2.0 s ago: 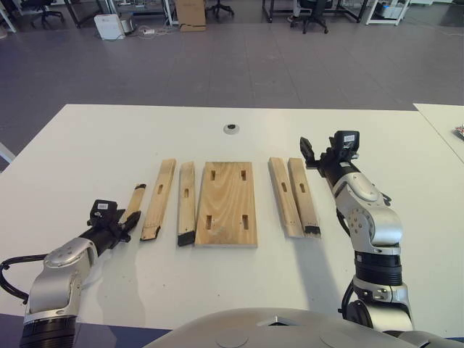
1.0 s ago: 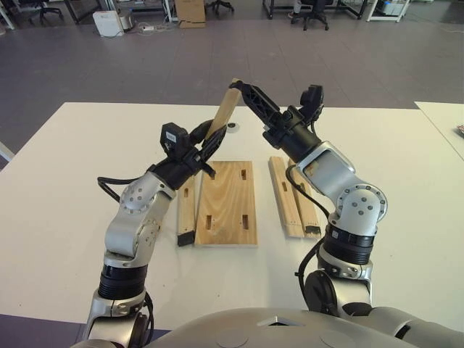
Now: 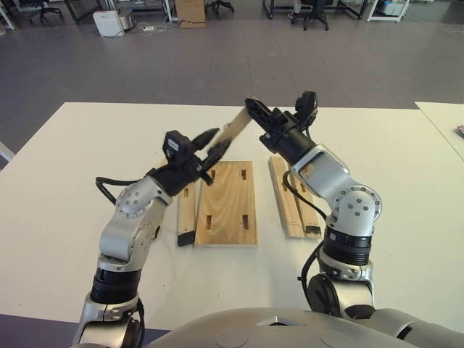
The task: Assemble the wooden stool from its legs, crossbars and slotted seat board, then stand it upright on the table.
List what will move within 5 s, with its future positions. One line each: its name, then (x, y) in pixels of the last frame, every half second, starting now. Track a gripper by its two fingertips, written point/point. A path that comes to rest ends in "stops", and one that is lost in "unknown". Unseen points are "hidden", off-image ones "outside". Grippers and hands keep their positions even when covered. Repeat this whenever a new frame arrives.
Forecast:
short wooden crossbar: (233, 129) (295, 160) (292, 168) (289, 169) (288, 171) (286, 173) (284, 174) (287, 172) (289, 171) (287, 172) (296, 117)
slotted wooden leg: (286, 197) (286, 197) (286, 197) (286, 197) (286, 198) (286, 198) (286, 198) (286, 197) (287, 196) (286, 196) (276, 144)
slotted wooden leg: (304, 198) (304, 198) (304, 198) (304, 198) (305, 198) (306, 198) (308, 198) (309, 197) (310, 197) (314, 197) (317, 196)
left gripper: (220, 128)/(231, 140) (161, 159)/(176, 161) (157, 158)/(172, 159) (157, 161)/(171, 163) (159, 163)/(173, 164) (160, 165)/(175, 166) (161, 165)/(175, 166) (161, 165)/(176, 166) (161, 168)/(176, 169) (161, 170)/(175, 171) (176, 138)/(191, 141)
right gripper: (246, 99)/(254, 99) (299, 138)/(312, 138) (295, 146)/(307, 147) (288, 148)/(299, 148) (286, 152)/(297, 152) (285, 155)/(296, 155) (281, 157)/(294, 157) (280, 173)/(293, 171) (280, 191)/(297, 185) (283, 204)/(301, 196) (281, 166)/(298, 156)

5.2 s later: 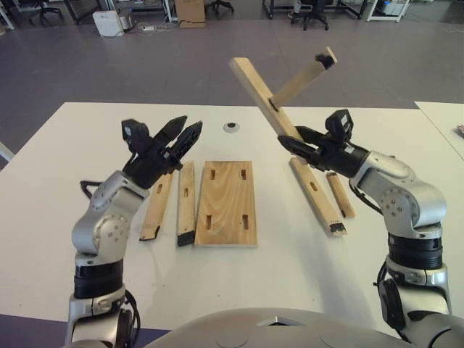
short wooden crossbar: (302, 80) (290, 48) (269, 80) (243, 122) (218, 164) (220, 182) (229, 194) (238, 205) (242, 201) (246, 196) (247, 194)
slotted wooden leg: (270, 109) (226, 85) (219, 124) (195, 148) (170, 171) (173, 183) (183, 192) (193, 202) (197, 198) (202, 195) (204, 194)
slotted wooden seat board: (227, 204) (227, 204) (227, 204) (227, 204) (227, 204) (229, 205) (232, 207) (235, 209) (237, 204) (239, 200) (240, 198)
left gripper: (187, 116)/(202, 121) (201, 76)/(207, 80) (208, 87)/(203, 85) (192, 115)/(188, 121) (176, 144)/(172, 158) (182, 159)/(179, 177) (194, 172)/(192, 192) (205, 184)/(205, 207) (203, 186)/(207, 210) (202, 188)/(209, 213) (189, 191)/(207, 208)
right gripper: (278, 137)/(294, 127) (260, 138)/(270, 123) (254, 167)/(262, 148) (272, 151)/(283, 138) (291, 134)/(305, 128) (292, 132)/(307, 127) (290, 134)/(305, 129) (288, 136)/(302, 130) stops

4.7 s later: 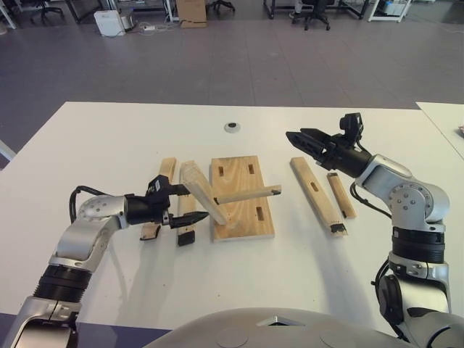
slotted wooden leg: (158, 199) (158, 199) (155, 199) (151, 198) (146, 197) (141, 196) stops
slotted wooden leg: (186, 203) (186, 204) (185, 208) (187, 191) (226, 126) (265, 62) (294, 95) (324, 129) (321, 171) (312, 176) (304, 180)
left gripper: (201, 189)/(210, 214) (183, 195)/(205, 207) (172, 209)/(199, 212) (169, 199)/(187, 205) (196, 147)/(214, 156) (223, 95)/(242, 107) (195, 121)/(211, 128) (168, 147)/(180, 149) (165, 158)/(176, 159) (173, 161)/(182, 163) (180, 163)/(187, 167)
right gripper: (286, 132)/(300, 129) (285, 137)/(300, 134) (284, 141)/(299, 138) (284, 131)/(296, 130) (302, 66)/(298, 67) (319, 0)/(301, 4) (323, 55)/(314, 50) (327, 110)/(328, 97) (318, 166)/(317, 147) (312, 171)/(308, 153) (305, 177)/(300, 158)

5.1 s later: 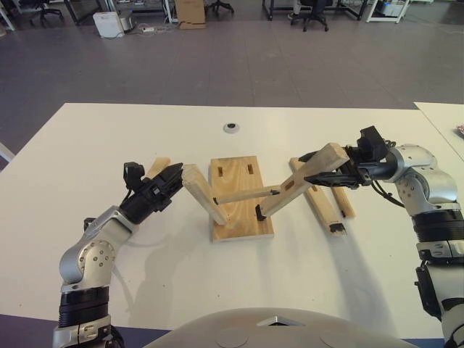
short wooden crossbar: (247, 194) (241, 192) (235, 190) (234, 192) (236, 197) (246, 186) (257, 172) (262, 166) (256, 170) (239, 186) (233, 189)
slotted wooden leg: (302, 181) (287, 179) (275, 178) (274, 179) (277, 182) (280, 167) (285, 147) (286, 139) (282, 149) (273, 165) (270, 171)
slotted wooden leg: (204, 194) (199, 194) (194, 194) (193, 197) (193, 203) (213, 194) (239, 182) (249, 177) (230, 186) (204, 194) (196, 192)
slotted wooden seat board: (240, 198) (233, 197) (227, 196) (227, 198) (226, 201) (229, 194) (233, 186) (235, 182) (231, 186) (224, 194) (223, 195)
left gripper: (182, 163)/(188, 167) (186, 165)/(197, 168) (191, 165)/(205, 166) (192, 165)/(206, 166) (199, 168)/(212, 170) (199, 169)/(212, 171) (198, 170)/(211, 171) (199, 169)/(212, 170) (188, 182)/(205, 183) (129, 185)/(159, 180) (148, 178)/(176, 177)
right gripper: (304, 178)/(298, 159) (285, 178)/(279, 160) (270, 179)/(264, 162) (268, 189)/(264, 170) (268, 210)/(269, 190) (268, 189)/(272, 168) (268, 159)/(276, 135) (289, 38)/(335, 11) (280, 120)/(294, 96) (309, 138)/(334, 128) (284, 153)/(305, 130)

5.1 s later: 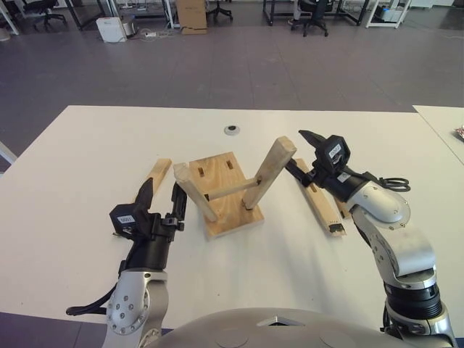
short wooden crossbar: (232, 189) (226, 190) (228, 182) (231, 175) (231, 175) (233, 214) (267, 172) (267, 172) (276, 170) (273, 169) (253, 154)
slotted wooden leg: (269, 173) (265, 175) (267, 169) (268, 163) (268, 163) (260, 178) (274, 151) (274, 151) (254, 147) (250, 147) (224, 144)
slotted wooden leg: (194, 192) (186, 192) (190, 182) (194, 173) (194, 173) (215, 233) (262, 202) (262, 202) (308, 180) (304, 180) (286, 152)
slotted wooden seat board: (223, 195) (221, 194) (224, 187) (228, 181) (228, 181) (206, 220) (224, 203) (224, 203) (242, 225) (240, 225) (244, 218)
left gripper: (152, 177)/(179, 176) (106, 98)/(135, 93) outside outside (106, 52)/(112, 49) (103, 56)/(109, 53) (125, 70)/(134, 65) (173, 168)/(185, 182) (191, 234)/(190, 262) (181, 181)/(183, 204) (210, 202)/(212, 227)
right gripper: (279, 156)/(299, 130) (309, 78)/(336, 68) (299, 63)/(326, 59) (289, 47)/(315, 50) (262, 140)/(286, 133) (256, 159)/(272, 149) (273, 143)/(285, 128) (283, 210)/(287, 193) (281, 184)/(288, 170) (303, 236)/(303, 217) (275, 207)/(281, 193)

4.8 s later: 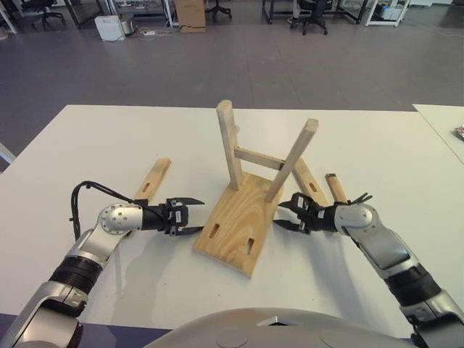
short wooden crossbar: (259, 159) (245, 146) stops
short wooden crossbar: (341, 195) (341, 195) (341, 195) (341, 209) (345, 204) (342, 207) (344, 22) (252, 42) (248, 83) (235, 85) (161, 26)
slotted wooden leg: (230, 145) (215, 143) stops
slotted wooden leg: (292, 160) (276, 138) stops
slotted wooden seat board: (239, 223) (252, 210) stops
left gripper: (205, 203)/(205, 228) (218, 201)/(222, 224) (186, 191)/(202, 201) (179, 158)/(201, 162) (186, 159)/(208, 162) (184, 173)/(204, 173) (185, 61)/(200, 57) (251, 20)/(261, 15) (235, 45)/(246, 46) (241, 64)/(252, 62) outside
right gripper: (273, 220)/(278, 204) (278, 188)/(287, 176) (325, 184)/(341, 180) (331, 199)/(343, 196) (334, 204)/(352, 202) (339, 210)/(352, 211) (338, 51)/(356, 46) (254, 73)/(269, 63) (250, 104)/(262, 90) (257, 110)/(269, 96) (282, 90)/(304, 75)

